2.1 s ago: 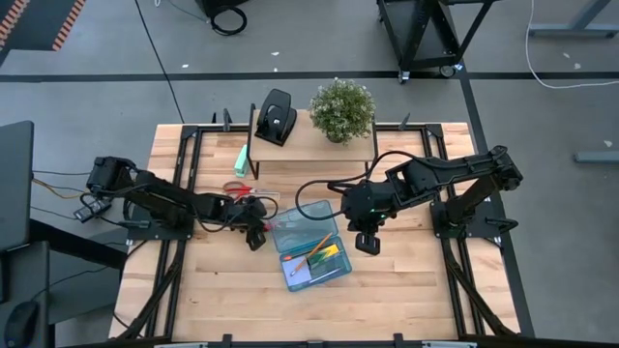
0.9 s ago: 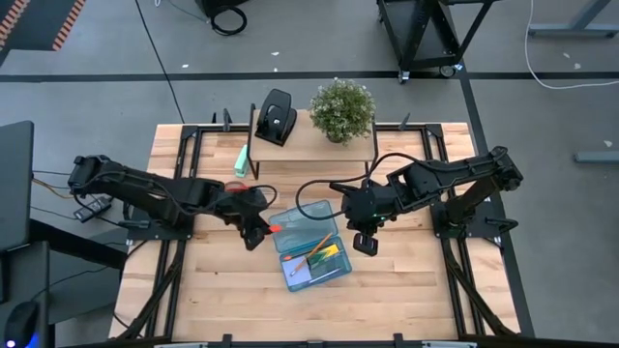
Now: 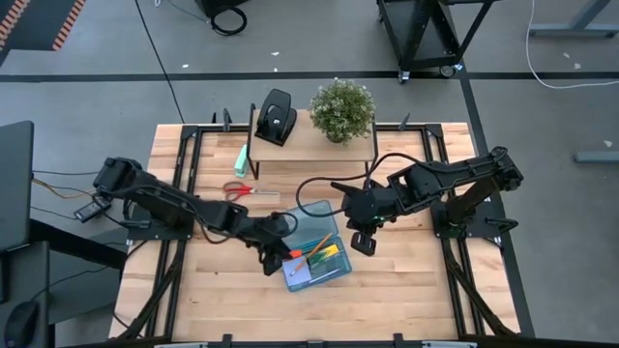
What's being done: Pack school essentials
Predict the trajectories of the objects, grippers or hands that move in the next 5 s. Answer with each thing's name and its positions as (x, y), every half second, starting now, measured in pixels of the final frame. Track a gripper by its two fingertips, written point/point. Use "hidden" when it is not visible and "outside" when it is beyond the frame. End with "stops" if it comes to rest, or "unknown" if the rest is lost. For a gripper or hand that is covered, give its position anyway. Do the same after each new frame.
robot's left gripper: (290, 253)/(291, 257) (291, 251)/(294, 261) (292, 252)/(299, 258) (314, 236)/(318, 240) (318, 220)/(322, 222) (318, 220)/(322, 222) (319, 221)/(323, 224) (319, 224)/(322, 226) stops
robot's right gripper: (348, 228)/(349, 226) (341, 204)/(342, 202) (342, 240)/(342, 239) (336, 227)/(336, 226) (329, 228)/(329, 228) (331, 228)/(331, 228) (332, 234)/(332, 234) (336, 243)/(336, 243) (334, 239)/(334, 239) (331, 231)/(331, 231) (332, 233)/(332, 233)

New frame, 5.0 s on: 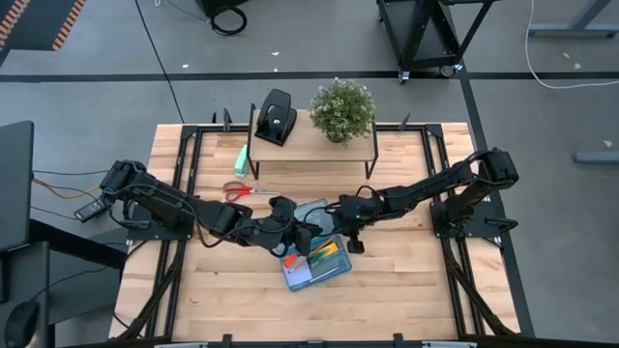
small orange sharpener: (290, 260) (291, 257) (291, 248) (287, 253) (287, 253) (287, 253) (288, 254) (289, 255) (290, 254) (291, 251) (296, 244)
lavender sticky note pad: (297, 272) (295, 268) (291, 257) (289, 264) (289, 264) (289, 264) (290, 265) (290, 267) (290, 266) (291, 263) (293, 257)
robot's left gripper: (319, 227)/(322, 229) (319, 227)/(322, 229) (319, 227)/(322, 229) (318, 225)/(322, 227) (318, 223)/(322, 226) (318, 224)/(322, 226) (318, 228)/(321, 230) (316, 240)/(319, 243) (305, 296)/(306, 298) (316, 317)/(316, 318) (318, 298)/(318, 298)
robot's right gripper: (332, 233)/(332, 233) (337, 237)/(337, 237) (337, 241)/(337, 241) (329, 247)/(329, 247) (332, 239)/(332, 239) (331, 239)/(331, 239) (332, 256)/(332, 256) (331, 257)/(331, 257) (327, 243)/(327, 243) (330, 248)/(329, 248) (332, 256)/(332, 255)

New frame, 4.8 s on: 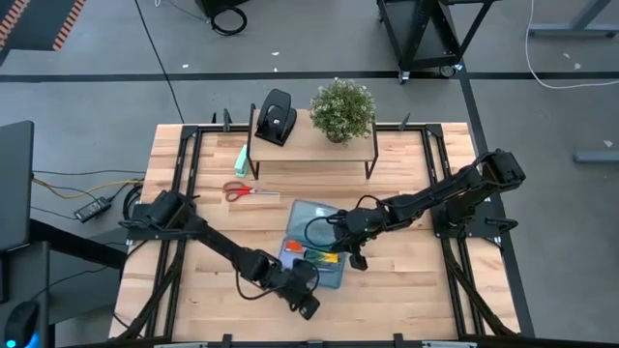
translucent blue pencil case: (314, 245) (317, 242) (321, 238) (324, 235) stops
small orange sharpener: (294, 246) (298, 243) (301, 240) (303, 237) stops
lavender sticky note pad: (292, 259) (294, 254) (298, 252) (301, 250) stops
robot's left gripper: (316, 302)/(316, 303) (316, 296)/(316, 297) (302, 281)/(303, 282) (313, 273)/(314, 274) (312, 280)/(313, 281) (297, 242)/(298, 243) (271, 201)/(275, 205) (248, 202)/(252, 212) (229, 192)/(235, 200) (225, 182)/(230, 191) (227, 181)/(232, 191)
robot's right gripper: (331, 252)/(331, 252) (332, 254)/(331, 254) (331, 248)/(331, 247) (335, 267)/(335, 267) (336, 258)/(336, 258) (359, 227)/(359, 227) (363, 215)/(363, 212) (361, 193)/(361, 191) (360, 180)/(362, 177) stops

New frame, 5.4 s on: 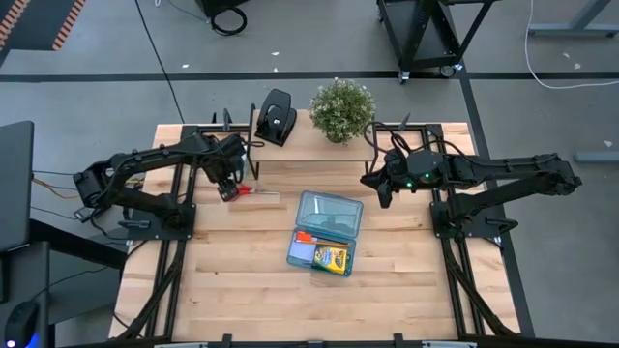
red-handled scissors: (248, 191) (248, 191) (248, 191) (248, 191) (248, 191) (248, 191) (251, 199) (255, 228) (265, 242) stops
robot's left gripper: (226, 180)/(231, 189) (222, 182)/(228, 191) (229, 178)/(238, 184) (228, 184)/(236, 192) (233, 185)/(238, 194) (232, 187)/(238, 195) (242, 198)/(246, 205) (252, 221)/(254, 228) (271, 232)/(274, 238) (266, 223)/(272, 225) (255, 222)/(265, 221)
robot's right gripper: (360, 180)/(361, 178) (360, 183)/(361, 180) (360, 184)/(361, 181) (361, 188)/(362, 185) (361, 189)/(362, 186) (361, 189)/(362, 187) (361, 189)/(362, 187) stops

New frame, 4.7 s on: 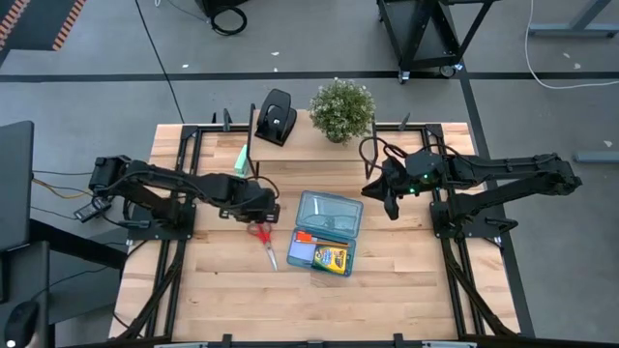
robot's left gripper: (257, 219)/(263, 220) (251, 223)/(265, 221) (254, 220)/(269, 215) (254, 220)/(268, 215) (248, 226)/(263, 220) (253, 229)/(267, 223) (252, 232)/(266, 227) (255, 233)/(268, 229) (259, 231)/(265, 229) (260, 231)/(265, 230) (268, 230)/(273, 229)

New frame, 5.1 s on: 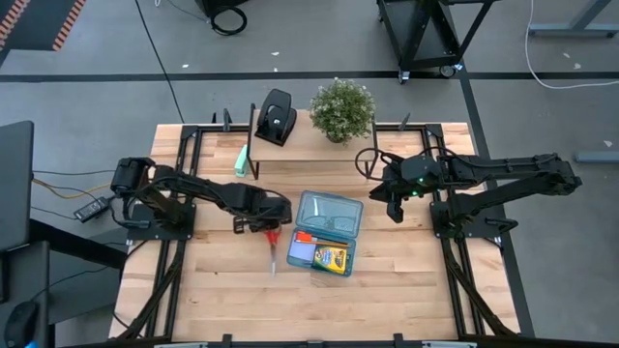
red-handled scissors: (273, 245) (287, 235) (300, 226) (312, 219) (317, 222) (322, 226) (324, 230) (324, 236) (324, 244) stops
robot's left gripper: (270, 229)/(275, 227) (298, 217)/(302, 216) (306, 208)/(310, 210) (321, 206)/(323, 210) (326, 206)/(327, 211) (333, 216)/(335, 221) (333, 221)/(335, 225) (332, 233)/(334, 238) stops
robot's right gripper: (369, 197)/(370, 194) (369, 196)/(370, 192) (379, 195)/(380, 192) (388, 173)/(389, 170) (391, 174)/(392, 171) stops

